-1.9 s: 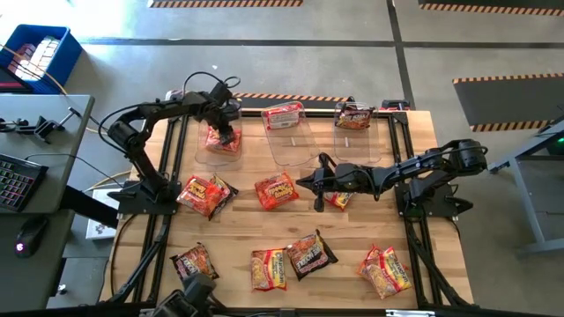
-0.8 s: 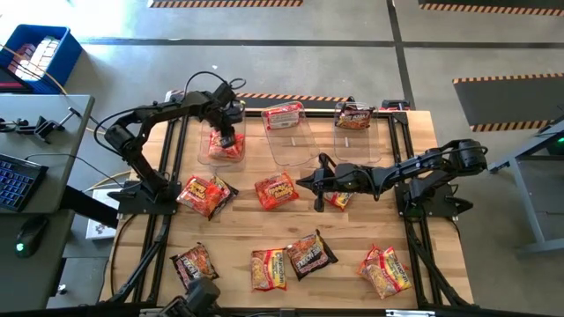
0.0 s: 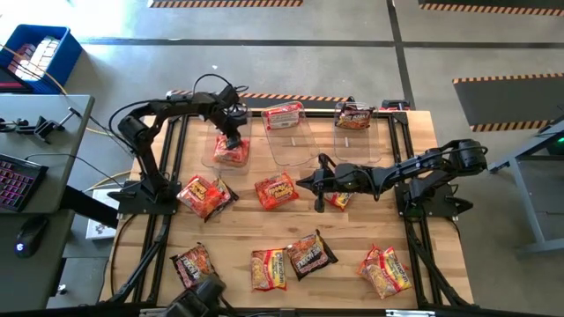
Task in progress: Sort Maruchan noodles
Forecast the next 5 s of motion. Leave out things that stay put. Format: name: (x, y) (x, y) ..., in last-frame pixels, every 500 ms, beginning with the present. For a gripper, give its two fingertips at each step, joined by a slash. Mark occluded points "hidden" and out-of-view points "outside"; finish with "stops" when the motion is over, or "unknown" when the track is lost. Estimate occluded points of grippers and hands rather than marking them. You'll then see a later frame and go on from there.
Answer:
robot's left gripper: (238, 141)/(240, 146) (237, 139)/(237, 139) (237, 135)/(237, 135) (236, 113)/(236, 113) (237, 123)/(238, 128) (235, 128)/(240, 135) (240, 137)/(241, 139) (241, 129)/(241, 129) (237, 119)/(237, 119) (242, 130)/(246, 136) (240, 140)/(241, 143)
robot's right gripper: (296, 183)/(296, 183) (296, 183)/(296, 183) (296, 183)/(296, 183) (295, 181)/(295, 181) (295, 181)/(295, 181) (295, 183)/(295, 183) (295, 180)/(295, 180) (296, 173)/(296, 173) (297, 161)/(297, 161) (296, 167)/(296, 163) (296, 167)/(296, 163)

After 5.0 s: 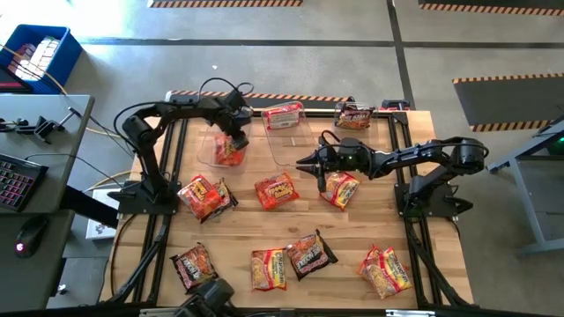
red-orange noodle packet: (229, 150) (222, 151) (234, 129) (242, 111) (242, 101) (243, 101) (245, 97) (246, 92) (245, 95) (243, 105) (247, 120)
robot's left gripper: (240, 139)/(242, 143) (238, 134)/(238, 134) (236, 114)/(236, 114) (235, 94)/(235, 94) (234, 85)/(234, 85) (235, 82)/(235, 82) (237, 76)/(237, 76) (237, 69)/(237, 69) (240, 72)/(240, 72) (226, 68)/(228, 72) (230, 99)/(234, 108)
robot's right gripper: (296, 167)/(296, 163) (297, 162)/(297, 158) (280, 153)/(282, 144) (253, 135)/(258, 123) (253, 124)/(259, 113) (252, 120)/(258, 109) (251, 115)/(256, 102) (251, 109)/(257, 96) (250, 103)/(255, 93) (253, 105)/(255, 99) (255, 122)/(256, 116)

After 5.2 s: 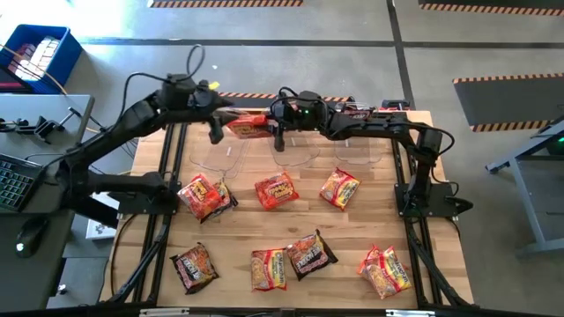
red-orange noodle packet: (248, 126) (249, 128) (250, 130) (250, 130) (245, 127) (231, 118) (232, 114) stops
clear plastic bin: (221, 144) (221, 144) (221, 144) (221, 144) (221, 144) (221, 144) (224, 141) (228, 138) (229, 136) stops
robot's left gripper: (234, 105)/(238, 117) (247, 117)/(249, 130) (243, 124)/(244, 138) (245, 125)/(246, 136) (242, 124)/(242, 127) (226, 113)/(226, 116) (231, 113)/(230, 116) (232, 108)/(232, 110) stops
robot's right gripper: (255, 125)/(256, 119) (254, 131)/(254, 125) (254, 131)/(254, 125) (254, 130)/(254, 124) (258, 127)/(259, 117) (293, 106)/(293, 101) (294, 106)/(294, 104) stops

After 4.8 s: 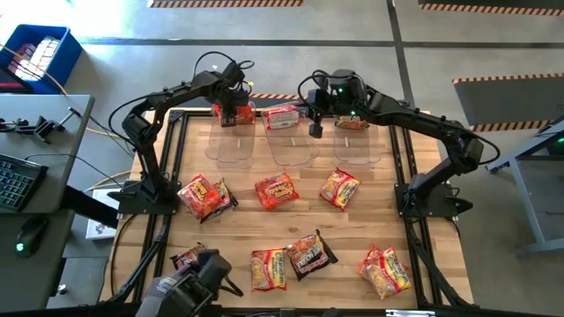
robot's left gripper: (232, 106)/(233, 113) (232, 101)/(232, 109) (235, 99)/(236, 104) (235, 97)/(236, 101) (235, 91)/(236, 92) (259, 113)/(259, 114) (265, 120)/(265, 120) (270, 126)/(270, 126) (271, 113)/(271, 114) (267, 120)/(267, 120) (272, 122)/(272, 122)
robot's right gripper: (294, 108)/(294, 106) (294, 110)/(294, 108) (299, 107)/(299, 106) (300, 108)/(300, 107) (300, 116)/(300, 114) (301, 122)/(301, 121) (309, 116)/(309, 116) (314, 107)/(314, 107) (324, 127)/(325, 127) (321, 138)/(321, 138) (318, 142)/(318, 142)

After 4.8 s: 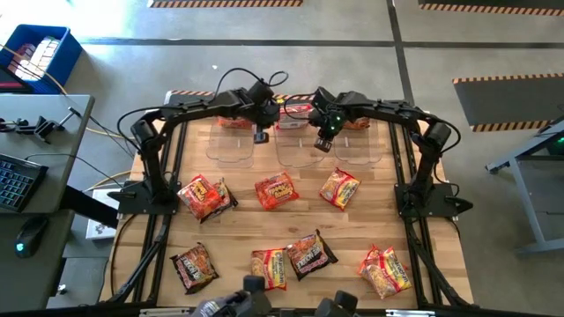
black fire noodle packet: (310, 254) (310, 254) (310, 254) (310, 254) (310, 254) (310, 254) (309, 254) (308, 243) (310, 239) stops
robot's left gripper: (272, 123)/(272, 123) (273, 119)/(273, 119) (274, 111)/(274, 111) (267, 120)/(267, 121) (267, 158)/(267, 158) (270, 186)/(270, 186) (276, 200)/(276, 200) (292, 204)/(292, 204) (303, 212)/(303, 217) (310, 208)/(312, 217) (310, 210)/(311, 219)
robot's right gripper: (320, 139)/(320, 139) (315, 143)/(315, 143) (316, 131)/(316, 131) (311, 144)/(311, 144) (311, 177)/(311, 177) (317, 237)/(317, 237) (329, 264)/(329, 264) (319, 228)/(319, 228) (320, 219)/(320, 219) (323, 225)/(323, 225) (323, 226)/(323, 226)

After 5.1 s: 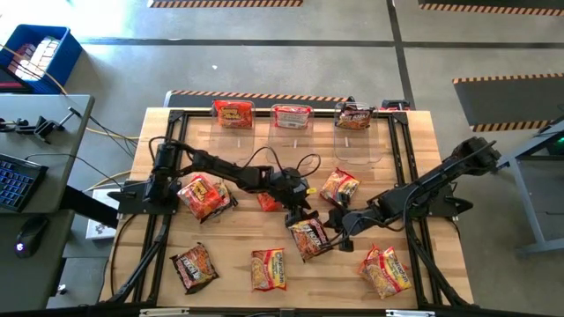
black fire noodle packet: (309, 238) (311, 242) (313, 247) (313, 246) (314, 246) (316, 247) stops
robot's left gripper: (310, 210)/(310, 220) (306, 222)/(306, 231) (300, 244)/(299, 250) (299, 237)/(299, 245) (298, 229)/(299, 236) (301, 222)/(303, 229) (300, 223)/(303, 232) (304, 229)/(306, 236) (306, 238)/(306, 241) stops
robot's right gripper: (324, 226)/(324, 226) (322, 249)/(322, 249) (321, 246)/(321, 246) (324, 247)/(324, 247) (330, 250)/(330, 250) (333, 246)/(333, 246) (333, 245)/(333, 245) (333, 244)/(333, 244) (332, 244)/(332, 244) (338, 236)/(341, 227) (327, 240)/(328, 227)

